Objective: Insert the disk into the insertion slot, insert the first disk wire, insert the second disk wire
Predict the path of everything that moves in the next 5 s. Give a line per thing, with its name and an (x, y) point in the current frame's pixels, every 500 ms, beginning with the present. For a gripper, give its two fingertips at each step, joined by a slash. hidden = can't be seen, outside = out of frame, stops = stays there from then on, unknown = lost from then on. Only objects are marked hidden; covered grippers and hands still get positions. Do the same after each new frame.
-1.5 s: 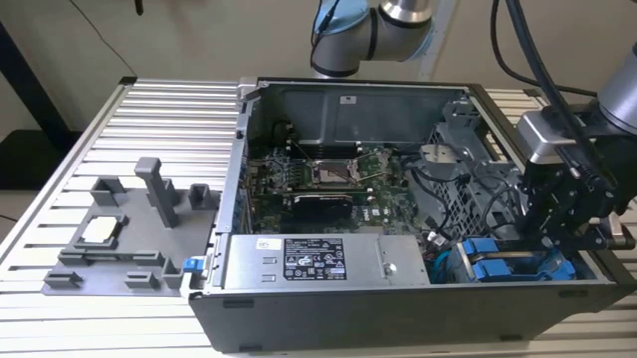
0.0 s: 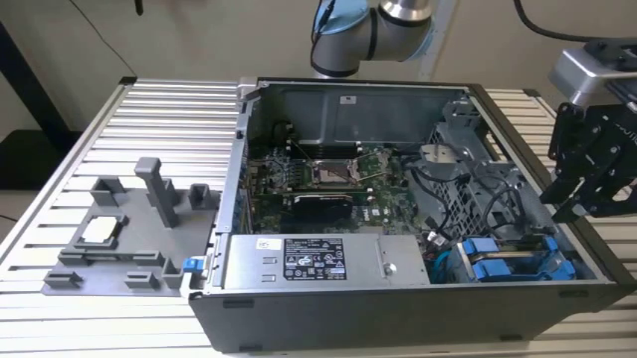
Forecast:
gripper: (552, 200)/(564, 217) (548, 195)/(559, 212) (539, 183)/(548, 201) (530, 176)/(539, 193) (516, 169)/(524, 185) (508, 169)/(516, 185) stops

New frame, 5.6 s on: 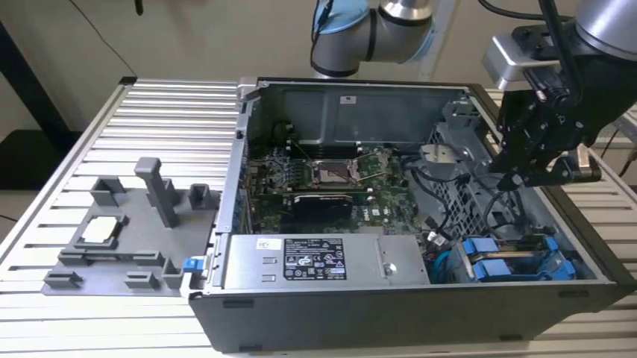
gripper: (498, 170)/(506, 186) (490, 170)/(499, 186) (482, 169)/(490, 186) (473, 167)/(481, 183) (464, 165)/(472, 181) (459, 169)/(466, 184) (457, 170)/(465, 186) (457, 173)/(465, 188) (457, 173)/(465, 188) (459, 176)/(464, 185) (460, 178)/(462, 183)

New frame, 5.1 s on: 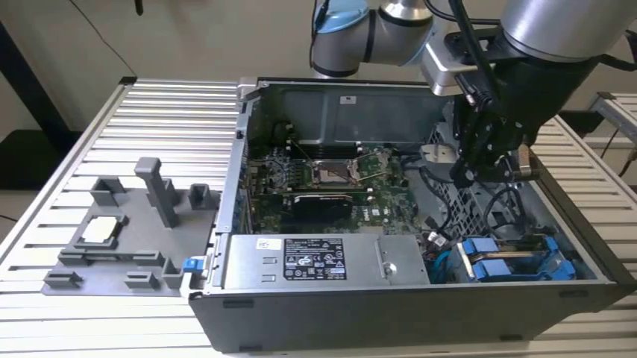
black disk power cable: (444, 184) (444, 184) (444, 184) (447, 188) (452, 194) (458, 201) (467, 205) (474, 207) (480, 209) stops
gripper: (460, 178)/(462, 182) (460, 178)/(462, 182) (460, 179)/(462, 183) (463, 183)/(465, 187) (471, 194)/(473, 198) (481, 207)/(483, 211) (494, 215)/(496, 220) (506, 220)/(508, 225) (511, 225)/(514, 229) stops

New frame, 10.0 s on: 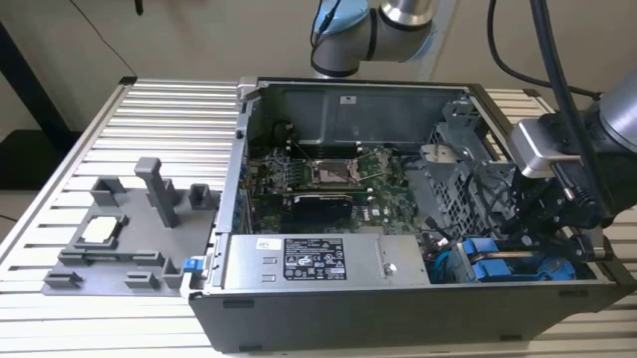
black disk power cable: (483, 216) (483, 216) (482, 215) (481, 214) (480, 213) (479, 211) (475, 207) (455, 190) stops
gripper: (511, 231)/(516, 241) (511, 231)/(516, 241) (512, 229)/(517, 240) (512, 229)/(517, 239) (512, 229)/(517, 239) (513, 231)/(516, 236) (515, 233)/(515, 234) (520, 227)/(520, 228) (529, 215)/(530, 216) (531, 209)/(531, 209) (516, 200)/(516, 200)

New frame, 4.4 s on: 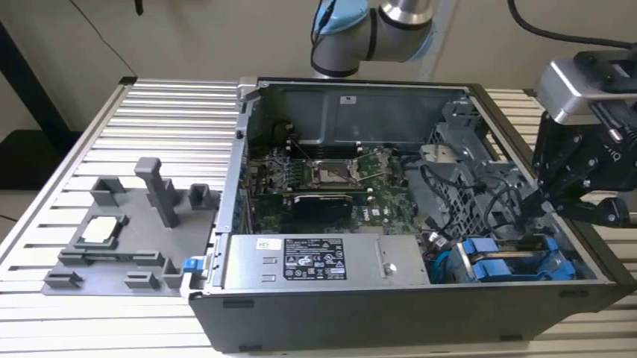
gripper: (532, 210)/(532, 210) (519, 202)/(519, 202) (508, 191)/(508, 192) (499, 188)/(499, 188) (495, 185)/(495, 186) (495, 185)/(495, 185) (492, 183)/(493, 183) (488, 180)/(488, 181) (480, 175)/(488, 189) (474, 176)/(486, 195) (469, 178)/(481, 196)

